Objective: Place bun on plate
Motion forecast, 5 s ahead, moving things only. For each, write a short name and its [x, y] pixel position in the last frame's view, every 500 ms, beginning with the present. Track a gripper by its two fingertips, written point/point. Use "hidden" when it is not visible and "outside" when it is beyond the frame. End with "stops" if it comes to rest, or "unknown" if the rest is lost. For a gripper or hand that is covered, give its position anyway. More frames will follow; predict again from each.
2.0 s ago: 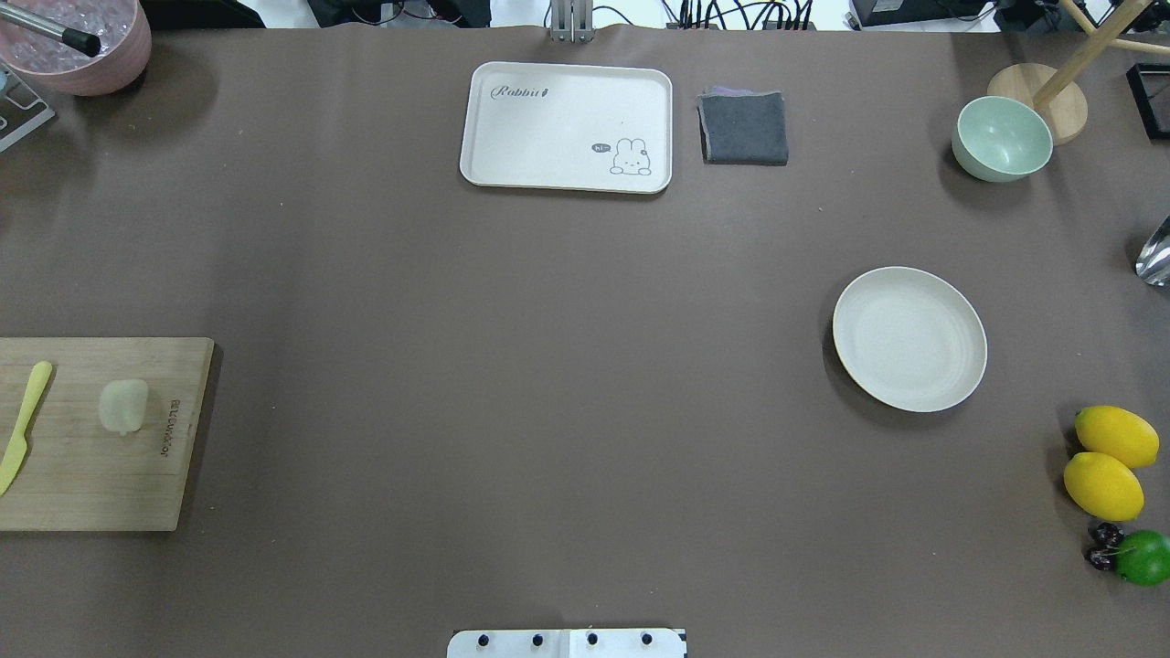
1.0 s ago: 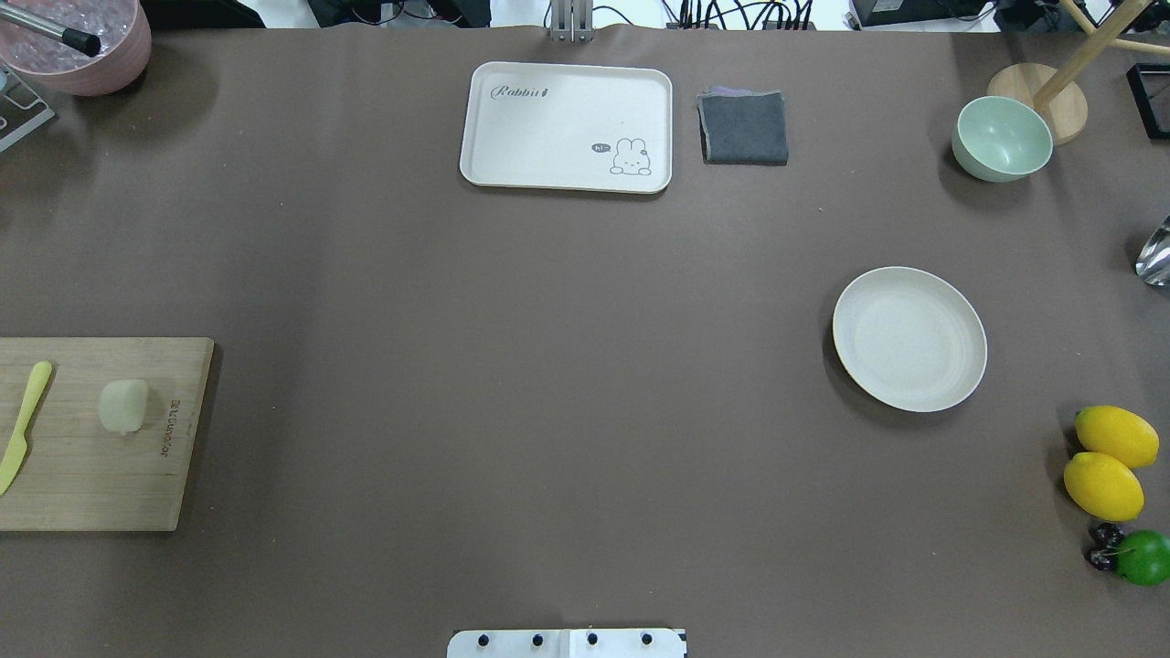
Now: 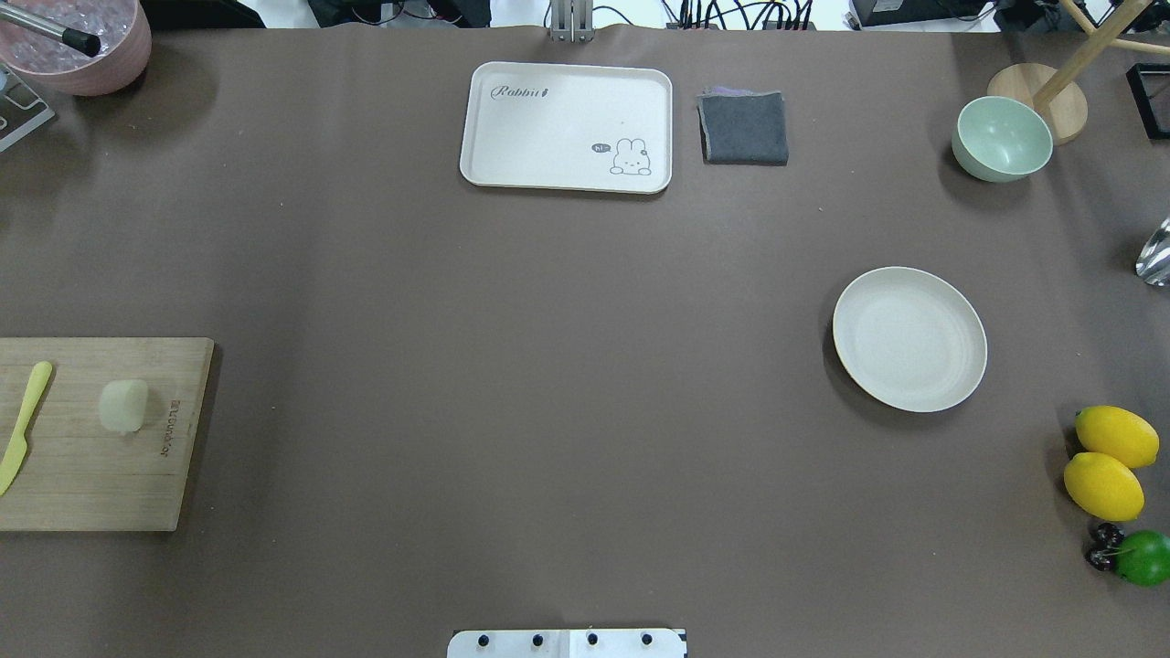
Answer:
round cream plate: [909, 338] [909, 338] [909, 338] [909, 338] [909, 338] [909, 338] [909, 338] [900, 348] [788, 320] [651, 351] [584, 390]
robot's left gripper: outside outside outside outside outside outside outside outside outside [15, 304]/[82, 288] [91, 372]/[160, 355]
robot's right gripper: outside outside [1118, 243]/outside [1029, 291]/[1084, 279] [982, 321]/[1031, 311] [958, 335]/[1002, 325] [955, 341]/[991, 333] [961, 336]/[971, 334] [868, 310]/[871, 310] [720, 352]/[723, 352] [661, 388]/[663, 388]

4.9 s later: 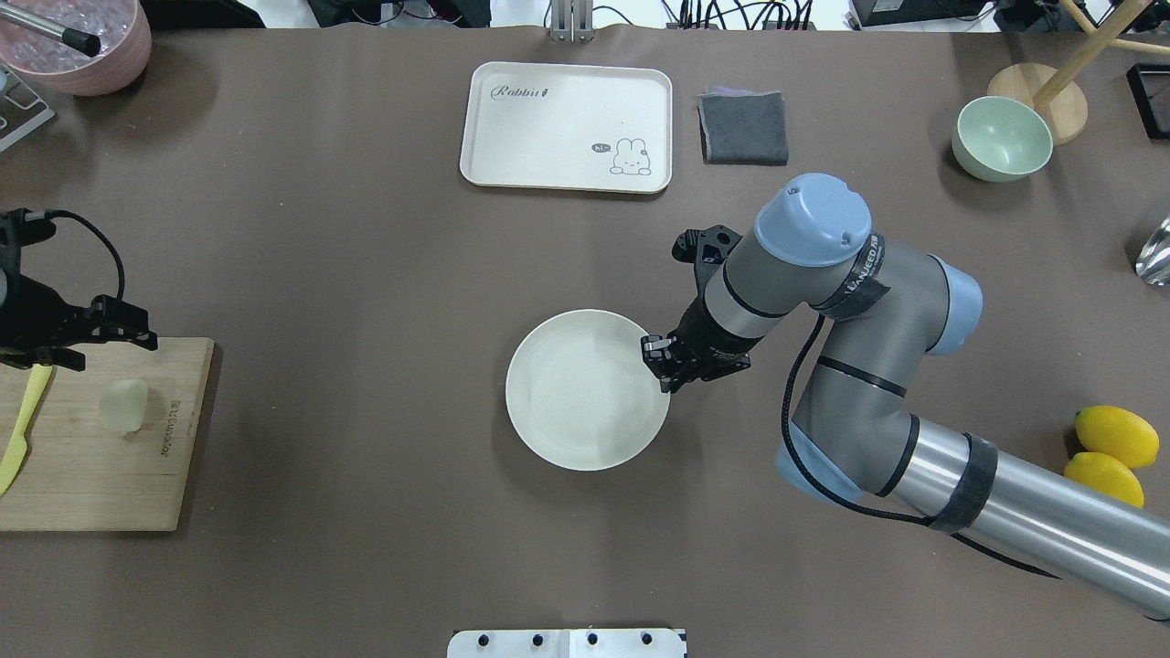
pale steamed bun: [122, 406] [122, 406] [125, 405] [149, 391] [174, 378] [266, 378] [396, 386] [527, 394] [574, 397] stops
robot's left gripper: [81, 360]/[150, 342] [82, 403]/[153, 388] [101, 408]/[152, 397] [115, 407]/[146, 401] [141, 395]/[163, 391] [299, 325]/[321, 319] [486, 362]/[509, 355] [558, 392]/[581, 386] [554, 403]/[596, 392] [500, 339]/[564, 324] [265, 231]/[341, 235]
robot's right gripper: [666, 385]/[669, 385] [647, 390]/[649, 390] [636, 385]/[650, 386] [607, 355]/[670, 363] [623, 314]/[689, 328] [723, 249]/[786, 268] [826, 229]/[887, 242] [858, 241]/[918, 252] [860, 245]/[920, 255] [879, 225]/[939, 237] [1001, 196]/[1063, 199]

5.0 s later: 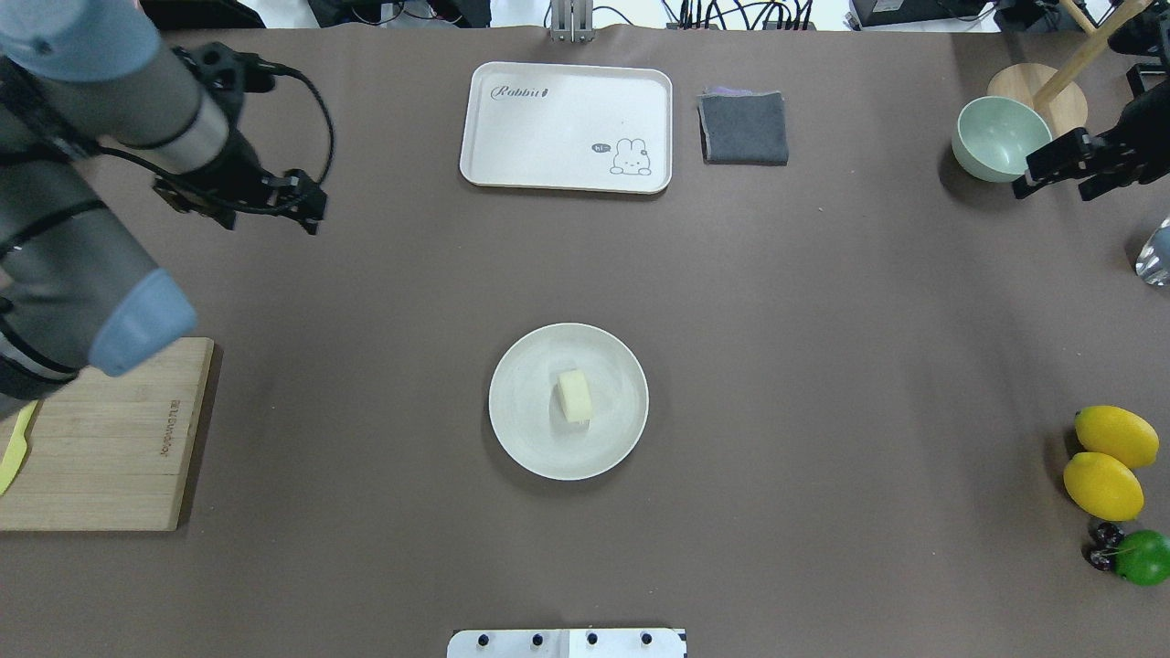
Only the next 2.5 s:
robot's left gripper: [232, 222]/[308, 228] outside outside stops
robot's right gripper: [1020, 193]/[1083, 194] outside outside stops

